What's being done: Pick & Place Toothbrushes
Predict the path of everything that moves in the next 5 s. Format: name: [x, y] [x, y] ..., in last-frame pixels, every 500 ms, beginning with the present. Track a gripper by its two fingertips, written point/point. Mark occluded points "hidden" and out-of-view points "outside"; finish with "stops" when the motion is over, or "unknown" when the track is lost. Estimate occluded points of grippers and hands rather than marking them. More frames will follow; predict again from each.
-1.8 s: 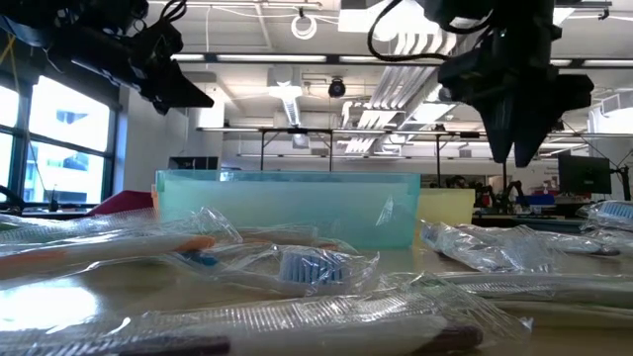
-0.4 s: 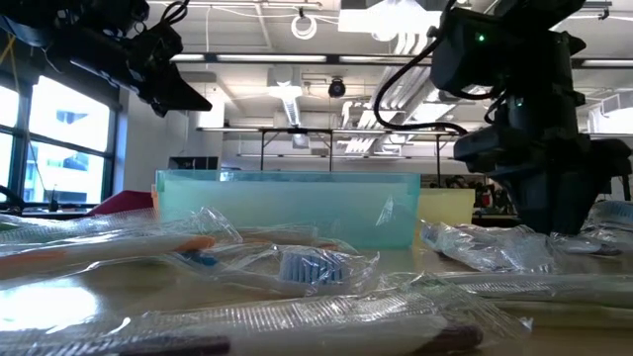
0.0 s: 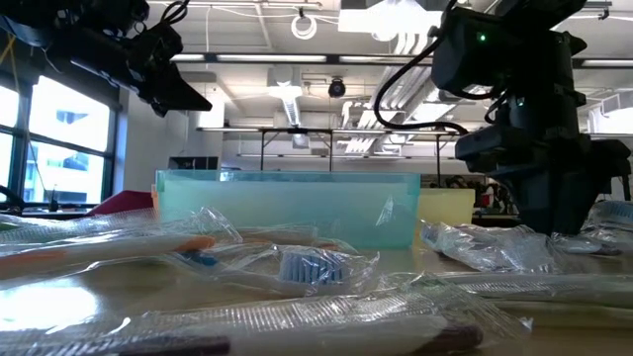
wrapped purple toothbrush: [542, 242] [544, 240] [516, 200] [467, 159] [416, 115] [365, 68] [362, 73] [369, 91] [381, 111] [395, 146] hidden
robot's left gripper: [211, 106]/[211, 106] [211, 106]/[211, 106] [211, 106]/[211, 106] [215, 99]/[215, 99] [226, 60]/[226, 60] [227, 58]/[227, 58] [228, 74]/[228, 73] [233, 97]/[234, 92] stops
robot's right gripper: [549, 259]/[570, 260] [564, 255]/[566, 255] [533, 206]/[535, 206] [476, 159]/[477, 160] [415, 136]/[416, 137] [367, 85]/[367, 86] [363, 91]/[363, 92] [372, 110]/[373, 110] [387, 121]/[388, 121] [407, 174]/[408, 174] [416, 206]/[417, 206]

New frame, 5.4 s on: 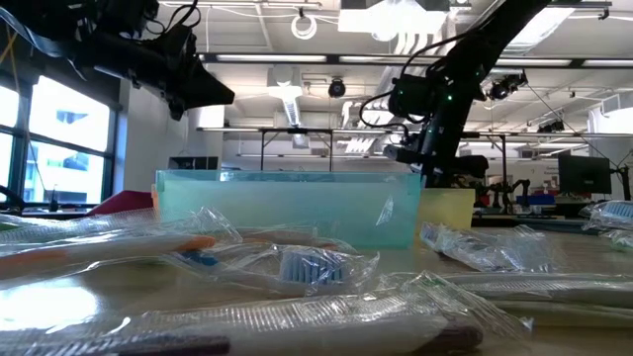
robot's left gripper: [233, 99]/[234, 95] [232, 100]/[233, 96] [232, 101]/[233, 97] [230, 105]/[232, 101] [230, 106]/[231, 101] [230, 106]/[231, 102] [230, 107]/[231, 103] [225, 116]/[226, 112] [225, 116]/[226, 112] [225, 117]/[226, 113] [221, 123]/[223, 119]
robot's right gripper: [422, 209]/[423, 209] [423, 215]/[424, 215] [421, 227]/[423, 227] [411, 223]/[419, 225] [403, 188]/[411, 191] [386, 153]/[392, 159] [379, 133]/[383, 139] [376, 127]/[379, 134] [374, 126]/[378, 132] [392, 101]/[395, 109] [434, 78]/[439, 91]

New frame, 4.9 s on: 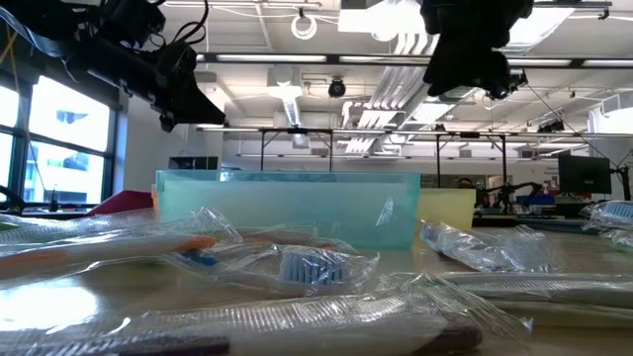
wrapped blue toothbrush: [619, 214] [619, 214] [619, 214] [619, 214] [619, 214] [619, 214] [619, 214] [619, 214] [620, 215] [621, 218] [615, 191]
robot's right gripper: [426, 82]/[430, 93] [464, 53]/[470, 71] [545, 52]/[553, 70] outside outside outside outside outside outside outside outside

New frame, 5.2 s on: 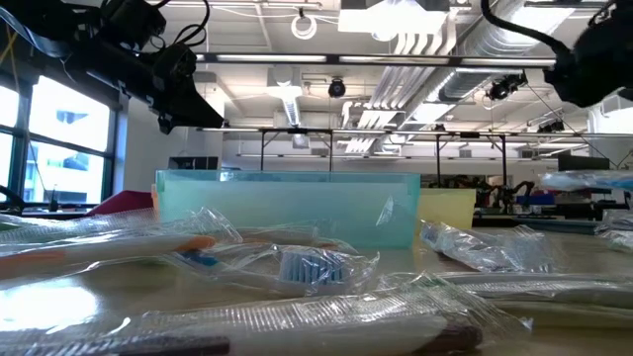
wrapped blue toothbrush: [613, 181] [569, 144] [518, 110] [435, 84] [377, 66] [359, 61] [336, 65] [322, 90] [317, 123] [319, 152] [320, 181]
robot's right gripper: outside [591, 124]/[591, 124] [512, 107]/[512, 108] [427, 91]/[427, 91] [372, 53]/[372, 53] [366, 61]/[367, 61] [339, 77]/[340, 77] [327, 99]/[327, 99] [330, 119]/[330, 119] [325, 151]/[325, 151] [332, 185]/[332, 185]

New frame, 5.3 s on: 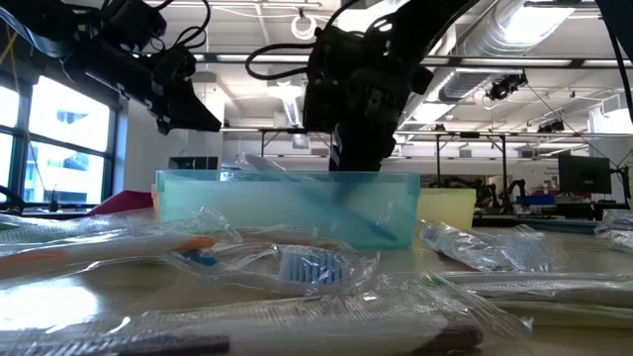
wrapped blue toothbrush: [321, 199] [325, 220] [326, 233] stops
robot's left gripper: [219, 127]/[220, 124] [219, 127]/[220, 124] [219, 128]/[220, 125] [217, 130]/[218, 127] [217, 130]/[218, 127] [218, 128]/[219, 125] [229, 109]/[230, 105] [226, 115]/[227, 112] [222, 123]/[223, 120] stops
robot's right gripper: [334, 196]/[334, 196] [333, 198]/[333, 200] [333, 173]/[332, 180] [334, 119]/[334, 121] [311, 105]/[311, 105] [292, 82]/[292, 82] [302, 96]/[302, 96] [330, 98]/[330, 98] [367, 85]/[367, 85] [382, 89]/[382, 89] [393, 89]/[393, 89]

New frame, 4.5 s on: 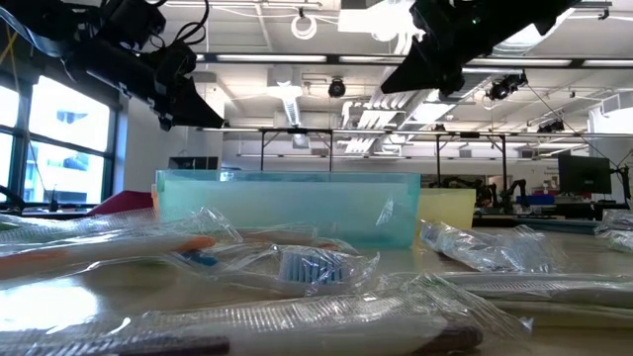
robot's right gripper: [382, 89]/[382, 89] [393, 89]/[393, 89] [403, 82]/[403, 82] [404, 80]/[404, 80] [405, 76]/[405, 76] [426, 75]/[426, 75] [537, 144]/[537, 144] outside outside outside outside

